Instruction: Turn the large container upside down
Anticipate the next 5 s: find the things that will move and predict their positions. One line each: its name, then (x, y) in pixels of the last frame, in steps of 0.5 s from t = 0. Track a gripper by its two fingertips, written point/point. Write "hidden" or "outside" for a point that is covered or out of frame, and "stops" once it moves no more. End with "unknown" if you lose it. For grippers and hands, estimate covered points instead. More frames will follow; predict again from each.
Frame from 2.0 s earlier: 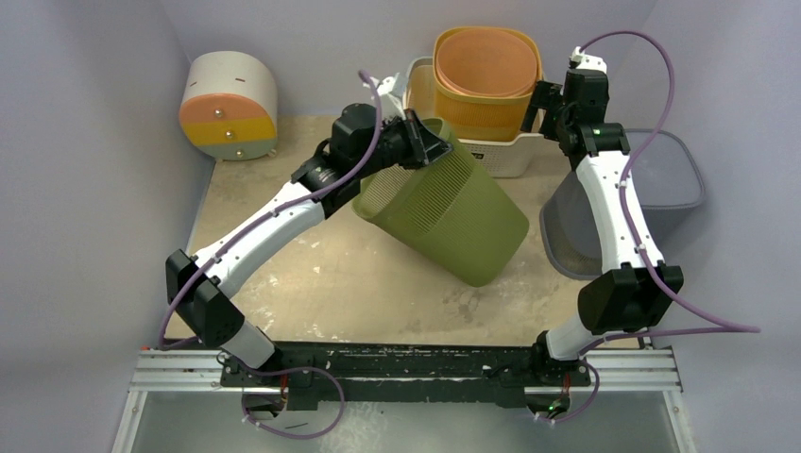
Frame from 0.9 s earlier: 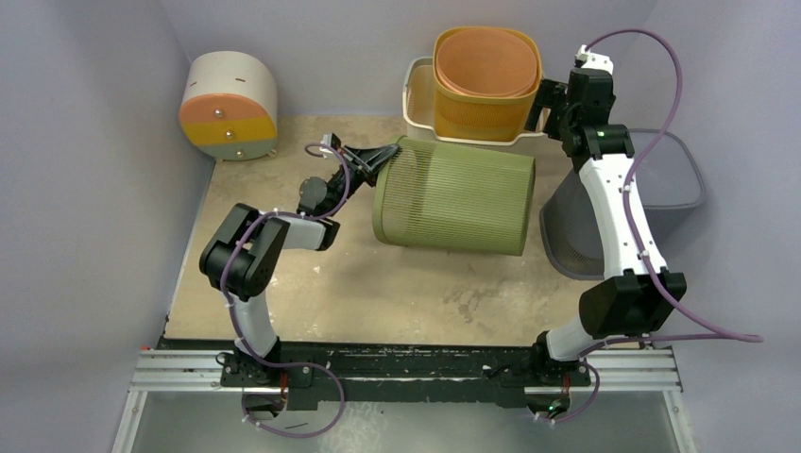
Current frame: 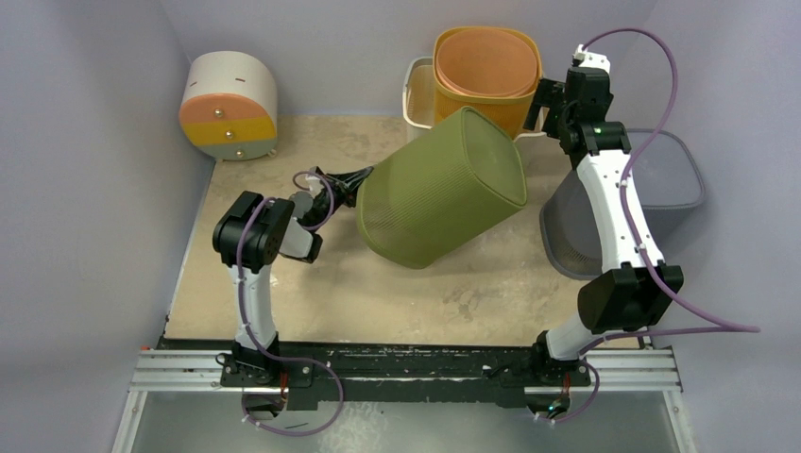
olive green bin: (439, 190) (416, 185) (398, 215) (379, 244) (387, 248) (387, 248) (386, 248) (339, 244) (273, 215) (234, 203) (233, 203)
robot's left gripper: (374, 172)/(373, 170) (360, 189)/(359, 186) (356, 209)/(355, 202) (342, 219)/(348, 212) (313, 174)/(326, 168) (301, 92)/(317, 86) (315, 94)/(331, 88) (323, 69)/(338, 63) (318, 65)/(331, 59) (324, 83)/(336, 77) (325, 92)/(338, 87)
robot's right gripper: (536, 118)/(576, 127) (533, 118)/(573, 127) (532, 119)/(573, 128) (525, 137)/(565, 144) (471, 194)/(507, 190) (469, 234)/(503, 229) (447, 270)/(474, 258) (391, 296)/(414, 278) (323, 238)/(348, 222) (279, 226)/(303, 212) (283, 255)/(309, 236)

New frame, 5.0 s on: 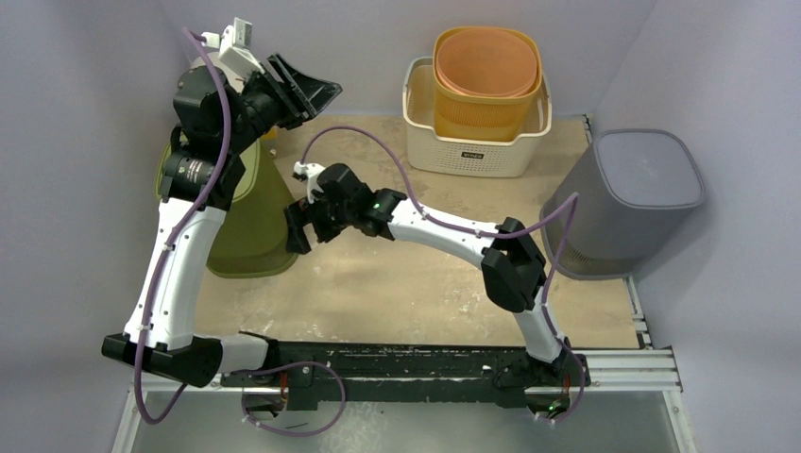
olive green bin: (233, 203) (219, 203) (213, 199) (211, 199) stops
robot's left gripper: (325, 92)/(338, 86) (326, 107)/(338, 101) (329, 154)/(342, 148) (318, 176)/(331, 171) (308, 186)/(320, 182) (282, 200)/(293, 197) (280, 188)/(291, 185) (312, 157)/(325, 154) stops
robot's right gripper: (287, 250)/(314, 233) (259, 264)/(284, 247) (271, 253)/(298, 235) (353, 259)/(386, 248) (393, 234)/(429, 230) (423, 148)/(462, 148) (445, 78)/(485, 76) (439, 76)/(468, 72) stops

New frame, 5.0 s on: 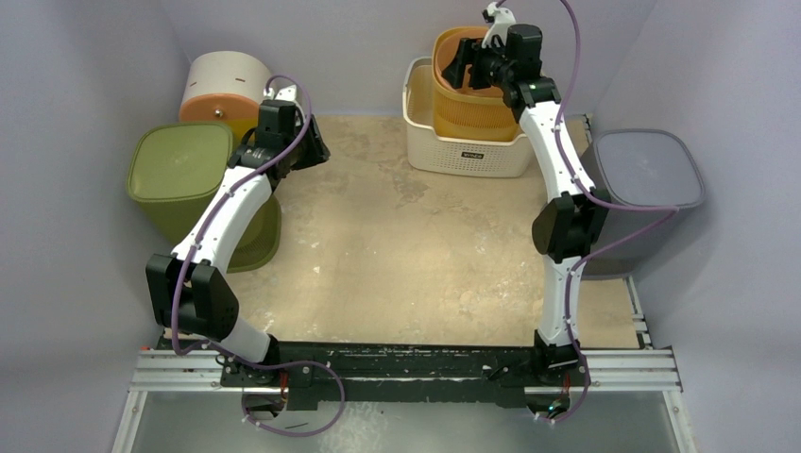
robot's right gripper: (442, 73)/(467, 70) (441, 71)/(465, 68) (432, 81)/(457, 78) (437, 79)/(444, 78) (436, 84)/(438, 83) (423, 88)/(441, 84) (430, 68)/(449, 67) (435, 70)/(452, 70) (436, 81)/(454, 79) (440, 80)/(446, 78) (445, 77)/(446, 77)

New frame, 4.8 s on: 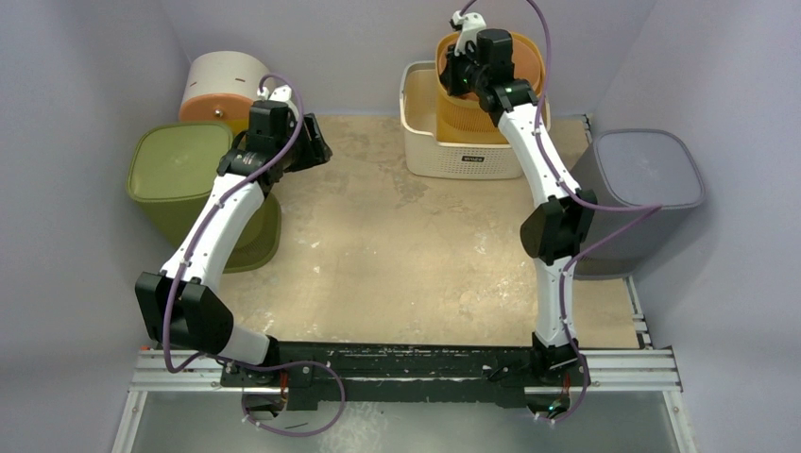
peach round bucket: (486, 86) (489, 69) (492, 51) (494, 33) (444, 78) (396, 165) (406, 208) (416, 203) (416, 203) (419, 207) (359, 212)
robot's left gripper: (310, 157)/(330, 152) (307, 155)/(329, 149) (305, 153)/(328, 147) (301, 144)/(324, 138) (277, 107)/(304, 99) (257, 91)/(284, 78) (252, 93)/(280, 79) (258, 109)/(286, 95) (256, 116)/(284, 103) (257, 120)/(286, 107) (242, 100)/(272, 85)
robot's right gripper: (444, 78)/(444, 78) (455, 69)/(455, 69) (481, 7)/(481, 7) outside outside (365, 137)/(366, 137) (357, 205)/(357, 205) (353, 210)/(367, 202) (361, 214)/(375, 205) (372, 221)/(375, 219) (333, 201)/(333, 201)

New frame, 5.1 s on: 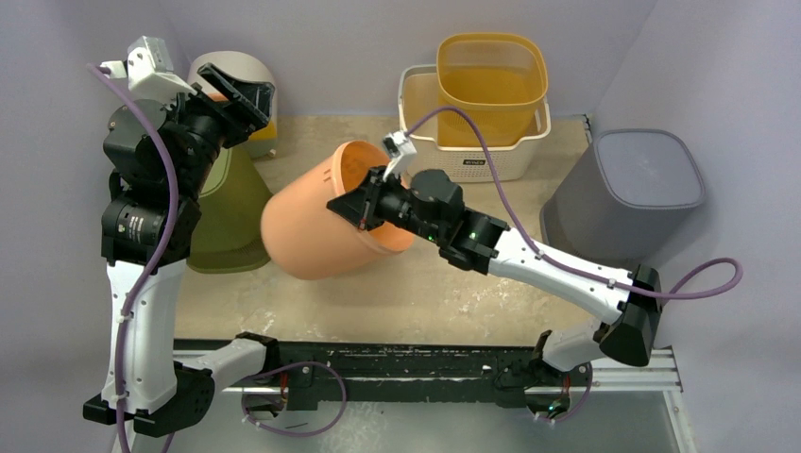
peach round bucket: (337, 213) (316, 248) (325, 243) (358, 255) (380, 280) (382, 274) (382, 267) stops
robot's left gripper: (240, 99)/(269, 84) (239, 93)/(269, 78) (242, 93)/(272, 77) (250, 99)/(280, 84) (267, 112)/(296, 98) (269, 112)/(299, 97) (274, 111)/(303, 97) (280, 114)/(309, 100) (287, 118)/(316, 105) (297, 111)/(326, 98) (295, 92)/(324, 78)
robot's right gripper: (331, 201)/(332, 201) (339, 217)/(339, 217) (375, 227)/(375, 228) (418, 238)/(417, 242) (427, 260)/(427, 268) (406, 214)/(407, 224) (395, 186)/(408, 198) (415, 152)/(446, 157) (440, 232)/(474, 221) (432, 285)/(462, 271) (388, 326)/(417, 307)

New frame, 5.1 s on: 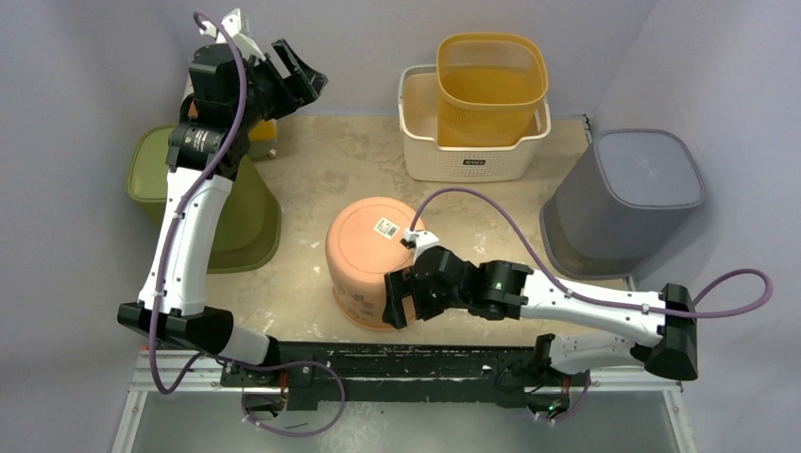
peach round bucket: (378, 263) (351, 212) (334, 149) (320, 123) stops
yellow ribbed bin: (489, 98) (489, 98) (489, 98) (489, 98) (489, 98) (489, 98) (489, 98) (500, 98) (494, 89) (489, 63) (408, 150)
robot's left gripper: (295, 91)/(324, 78) (292, 91)/(320, 78) (291, 95)/(319, 82) (299, 113)/(327, 101) (300, 116)/(327, 104) (296, 135)/(324, 124) (299, 142)/(327, 131) (302, 147)/(329, 136) (297, 149)/(325, 136) (259, 110)/(288, 94) (227, 91)/(254, 71)
robot's right gripper: (384, 316)/(418, 302) (346, 265)/(383, 256) (331, 187)/(365, 180) (321, 163)/(352, 155) (340, 147)/(373, 138) (396, 70)/(438, 64) (430, 95)/(465, 89) (443, 95)/(452, 93) (453, 83)/(455, 82) (470, 38)/(472, 37) (427, 56)/(429, 56)

